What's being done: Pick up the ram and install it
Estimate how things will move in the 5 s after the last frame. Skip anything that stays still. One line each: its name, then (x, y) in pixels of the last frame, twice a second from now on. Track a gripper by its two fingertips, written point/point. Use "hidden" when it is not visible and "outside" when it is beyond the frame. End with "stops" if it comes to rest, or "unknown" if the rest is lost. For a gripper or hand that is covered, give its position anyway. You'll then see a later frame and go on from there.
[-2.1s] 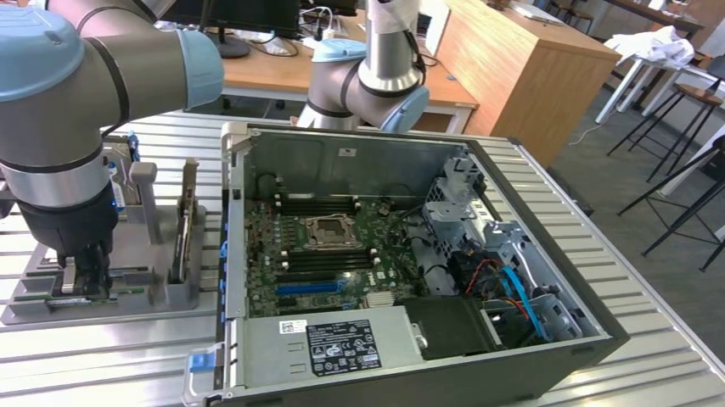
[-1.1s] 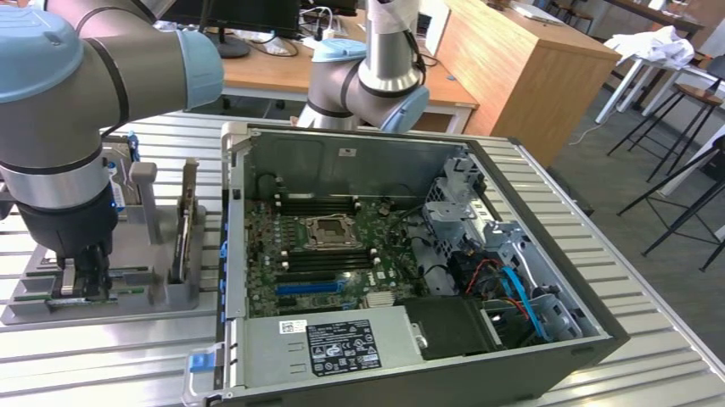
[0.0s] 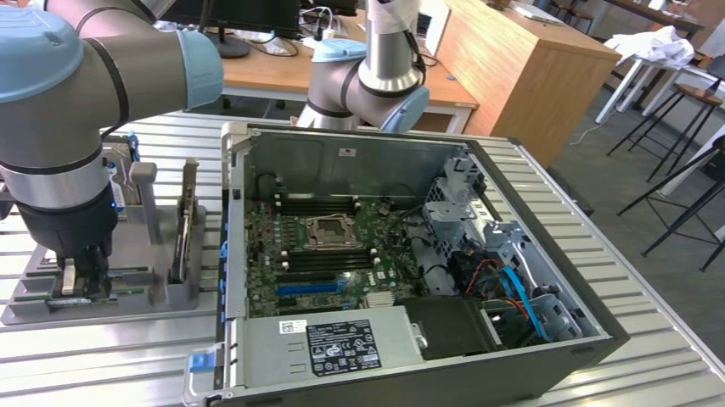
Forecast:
green RAM stick: (79, 298) (79, 298) (79, 298) (79, 298) (79, 298) (79, 298) (79, 298) (79, 295) (77, 291) (74, 285) (71, 277)
gripper: (99, 296)/(99, 297) (99, 296)/(99, 297) (100, 296)/(99, 296) (100, 295)/(99, 296) (100, 295)/(99, 296) (100, 295)/(99, 296) (99, 295)/(99, 296) (99, 293)/(98, 293) (97, 288)/(97, 289) (95, 282)/(95, 283) (93, 274)/(92, 275)

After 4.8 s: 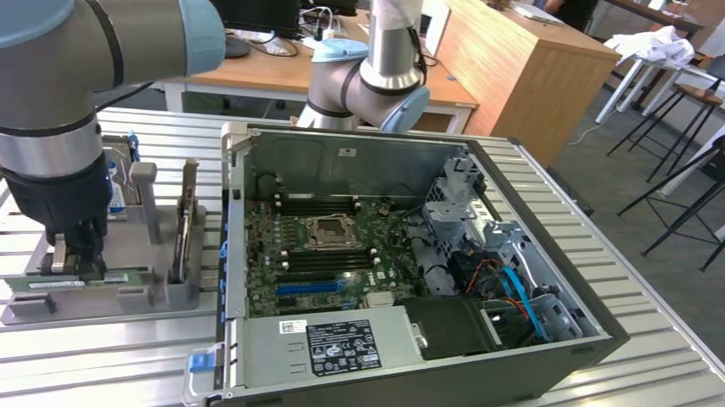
green RAM stick: (73, 280) (69, 273) (66, 265) (62, 256) (58, 245) (56, 236) (52, 227) (49, 218) (46, 209) (44, 202) (42, 196)
gripper: (94, 277)/(94, 278) (91, 269)/(91, 270) (88, 260)/(87, 260) (84, 250)/(84, 251) (81, 240)/(80, 241) (78, 231)/(77, 232) (74, 221)/(74, 222) (71, 212)/(70, 213) (68, 204)/(67, 204) (65, 196)/(64, 197) (62, 188)/(62, 189)

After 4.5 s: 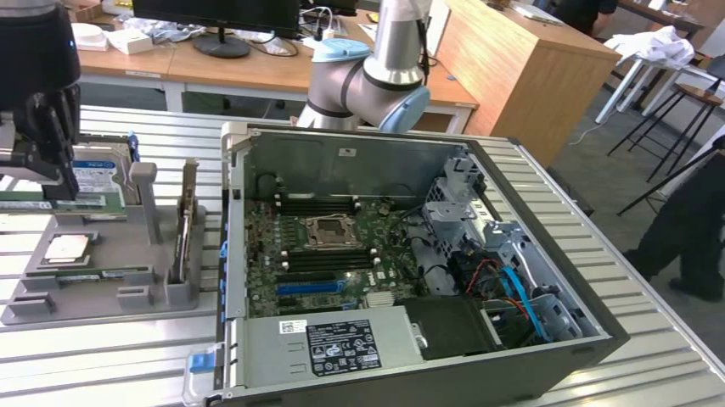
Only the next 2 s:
green RAM stick: (44, 202) (42, 196) (41, 190) (39, 185) (37, 180)
gripper: (65, 196)/(64, 197) (62, 188)/(62, 189) (60, 181)/(59, 182) (58, 176)/(57, 177) (57, 173)/(56, 174)

